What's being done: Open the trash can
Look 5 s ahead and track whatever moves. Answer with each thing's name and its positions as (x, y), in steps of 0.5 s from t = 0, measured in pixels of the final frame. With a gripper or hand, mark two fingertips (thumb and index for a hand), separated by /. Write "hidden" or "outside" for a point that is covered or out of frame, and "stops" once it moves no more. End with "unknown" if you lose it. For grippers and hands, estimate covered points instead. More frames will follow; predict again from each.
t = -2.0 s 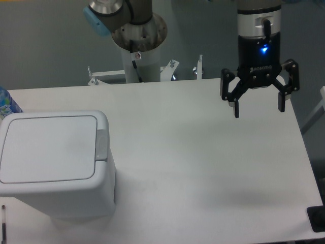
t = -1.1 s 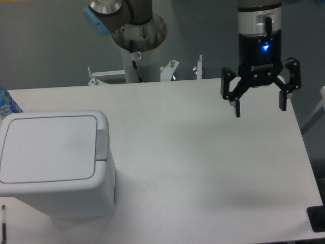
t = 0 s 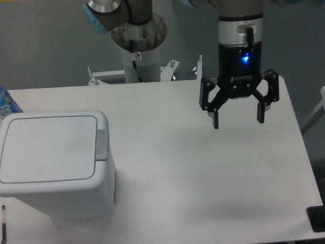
gripper: (258, 122)/(217, 127) (240, 129)/(199, 133) (209, 138)/(170, 140) (186, 142)/(148, 143) (172, 145)/(134, 145) (162, 146)/(125, 146) (153, 146)/(115, 146) (151, 147)/(113, 146) (196, 148)/(157, 151) (280, 120)/(238, 129) (319, 95)/(277, 103)

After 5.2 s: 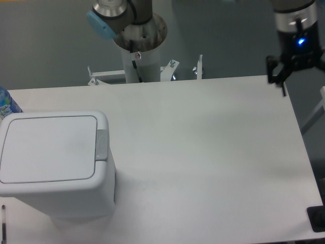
clear plastic bottle: hidden hidden hidden hidden hidden (43, 179) (43, 179) (43, 179) (41, 177) (41, 169) (41, 153)
human hand: outside outside (52, 218)/(57, 185) (52, 165)/(56, 143) (47, 147)/(48, 133) (38, 170)/(36, 159) (38, 178)/(33, 167) (39, 176)/(34, 164) (40, 177)/(34, 167) (48, 176)/(41, 164) (48, 154)/(30, 136)
gripper: outside/(289, 92) outside/(307, 61) outside/(306, 58) outside/(307, 58) outside/(307, 58) outside/(306, 58) outside/(301, 60) outside/(299, 62) outside/(298, 62) outside/(299, 62) outside/(295, 63)

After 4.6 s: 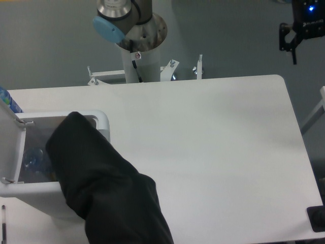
white trash can with hinged lid: (57, 160) (57, 160) (57, 160) (57, 160) (57, 160) (57, 160) (57, 161) (63, 160) (70, 160) stops
clear plastic bottle: (42, 167) (41, 149) (94, 138) (147, 164) (152, 189) stops
crumpled white wrapper: hidden (58, 155) (122, 144) (174, 156) (197, 176) (216, 183) (219, 185) stops
human hand: (51, 175)/(43, 163) (47, 148)/(26, 129) (95, 138)/(82, 112) (143, 163)/(139, 145) (144, 166)/(144, 150) (31, 204)/(32, 178) (26, 204)/(30, 156) (48, 207)/(47, 161) (66, 216)/(58, 178) outside outside
gripper: outside/(298, 62) outside/(295, 64) outside/(293, 67) outside/(289, 66) outside/(287, 68) outside/(288, 68) outside/(288, 69) outside/(288, 68) outside/(291, 70) outside/(296, 71) outside/(297, 72)

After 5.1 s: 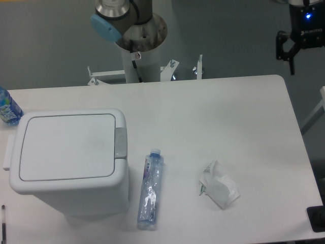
gripper: outside/(296, 73) outside/(288, 75) (324, 76)/(284, 78) outside/(285, 77) outside/(287, 78) (309, 87)/(268, 92) (257, 114)/(217, 117) (213, 129)/(175, 130) (179, 135)/(142, 136) (165, 137)/(129, 139) (160, 138)/(124, 139)

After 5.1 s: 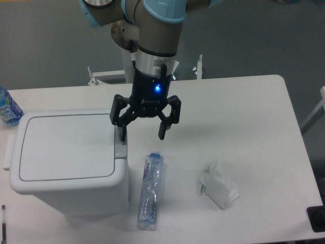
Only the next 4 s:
white trash can with hinged lid: (70, 160) (70, 160) (70, 160) (70, 160) (70, 160) (69, 159) (67, 157) (64, 154) (64, 154)
gripper: (160, 138)/(124, 139) (160, 139)/(124, 140) (160, 139)/(124, 140) (160, 139)/(124, 140) (160, 140)/(124, 141) (160, 140)/(125, 141) (160, 141)/(125, 142) (169, 139)/(132, 140) (246, 122)/(206, 131)

